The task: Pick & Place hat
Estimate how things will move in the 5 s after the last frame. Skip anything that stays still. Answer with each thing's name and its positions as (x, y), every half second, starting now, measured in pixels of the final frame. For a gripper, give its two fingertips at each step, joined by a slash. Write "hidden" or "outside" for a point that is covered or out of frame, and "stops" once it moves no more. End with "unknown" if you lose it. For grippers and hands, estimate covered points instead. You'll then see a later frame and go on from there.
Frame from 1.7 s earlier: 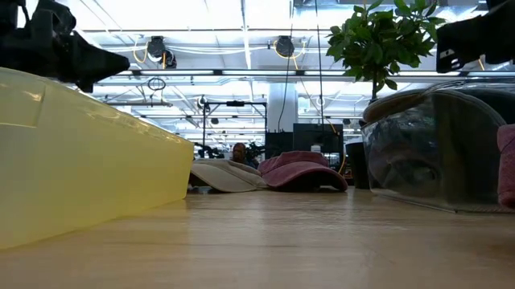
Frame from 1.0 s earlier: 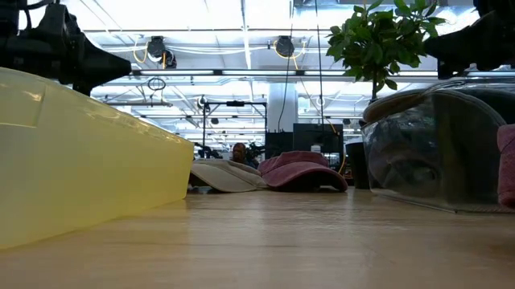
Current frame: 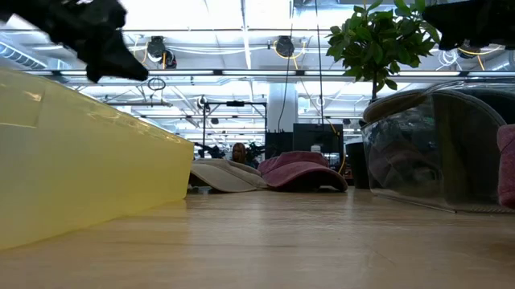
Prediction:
tan visor hat: hidden hidden hidden hidden hidden hidden hidden (138, 78) (125, 44) (101, 62) (96, 93)
robot's left gripper: (150, 77)/(151, 74) (152, 97)/(153, 98) (138, 127)/(137, 128) (135, 146)/(134, 146) (140, 161)/(139, 162) (136, 169)/(135, 171) (131, 153)/(131, 153) (157, 53)/(157, 53) (146, 7)/(146, 7) (121, 27)/(120, 27) (104, 79)/(104, 78)
robot's right gripper: (423, 18)/(423, 18) (415, 32)/(415, 32) (412, 40)/(412, 40) (411, 43)/(411, 43) (411, 43)/(411, 43) (411, 42)/(411, 42) stops

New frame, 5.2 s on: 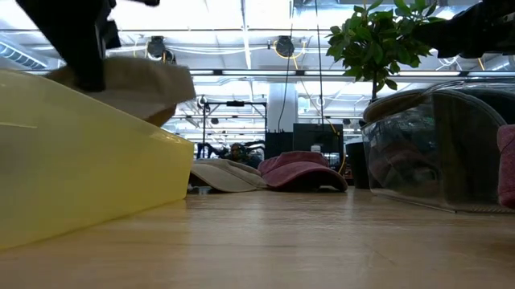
tan visor hat: (101, 106) (109, 133) stops
robot's left gripper: (102, 96)/(102, 96) (88, 131)/(85, 130) (84, 126)/(69, 119) (122, 62)/(112, 42) (150, 64)/(149, 64) (128, 68)/(128, 68) (128, 68)/(127, 68) (179, 88)/(179, 88) (240, 125)/(239, 125) (232, 139)/(237, 137) (223, 170)/(229, 173)

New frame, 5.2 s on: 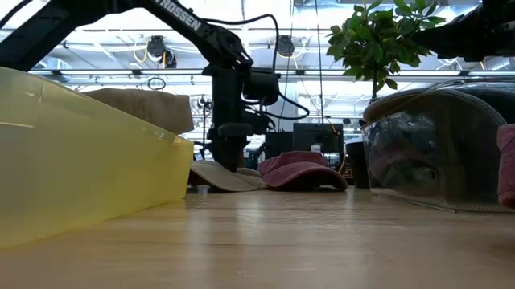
beige visor hat: (224, 176) (216, 176) (217, 144) (184, 56) (130, 12) (79, 2) (45, 32) (53, 47) (66, 75) (77, 90) (80, 90)
robot's left gripper: (222, 174)/(228, 178) (218, 174)/(218, 174) (225, 129)/(225, 129) (198, 29)/(198, 29) outside outside outside (63, 6)/(63, 6) (72, 58)/(72, 58) (65, 73)/(65, 72) (43, 67)/(36, 55)
robot's right gripper: (411, 44)/(411, 44) (411, 44)/(411, 44) (411, 44)/(411, 44) (411, 44)/(411, 44) (411, 44)/(411, 44) (411, 44)/(411, 44) (411, 44)/(411, 44) (411, 44)/(411, 44) (411, 41)/(411, 41) (411, 34)/(411, 34) (411, 31)/(411, 31)

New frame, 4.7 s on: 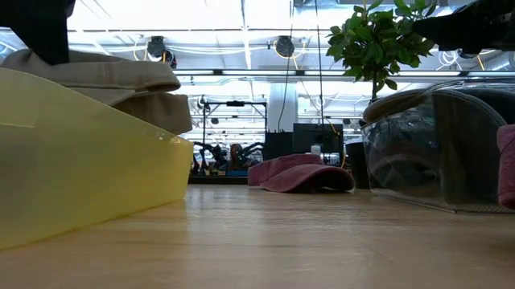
tan visor hat: (109, 133) (109, 133) (109, 133) (109, 133) (109, 133) (109, 135) (109, 139) (109, 144) (109, 149) stops
beige visor hat: (80, 90) (80, 90) (80, 92) (80, 92) (81, 95) (90, 103) (94, 110) (92, 116) (91, 121) stops
robot's left gripper: (59, 75)/(60, 71) (17, 43)/outside (13, 59)/outside (48, 63)/(20, 59) (46, 74)/(17, 70) (41, 97)/(12, 95) (36, 94)/(35, 94) (41, 85)/(40, 84) (51, 91)/(34, 85) (45, 81)/outside (68, 61)/(51, 48)

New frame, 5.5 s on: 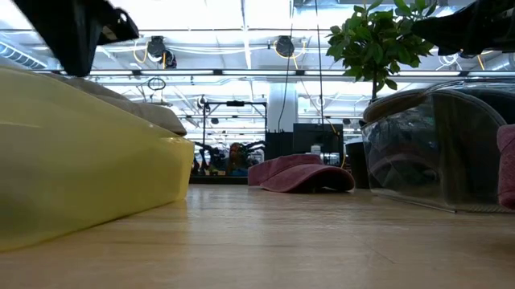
beige visor hat: (90, 124) (90, 146) hidden hidden hidden hidden hidden hidden hidden hidden hidden
robot's left gripper: (81, 82)/(80, 82) (59, 158)/(59, 158) (73, 145)/(69, 145) (156, 32)/(154, 32) outside (180, 38)/(180, 37) (257, 76)/(259, 73) (307, 125)/(316, 121) (295, 159)/(306, 158) (293, 149)/(300, 147) (291, 155)/(295, 152)

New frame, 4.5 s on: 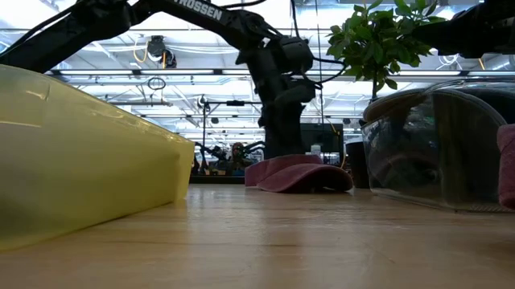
maroon visor hat: (298, 174) (298, 174) (298, 174) (298, 175) (284, 137) (223, 32) (163, 2) (88, 31) (67, 72) (74, 105) (73, 103)
robot's left gripper: (293, 149)/(300, 147) (291, 155)/(295, 152) (299, 155)/(303, 152) (297, 169)/(301, 168) (290, 139)/(290, 139) (226, 3)/(226, 2) outside outside outside outside outside

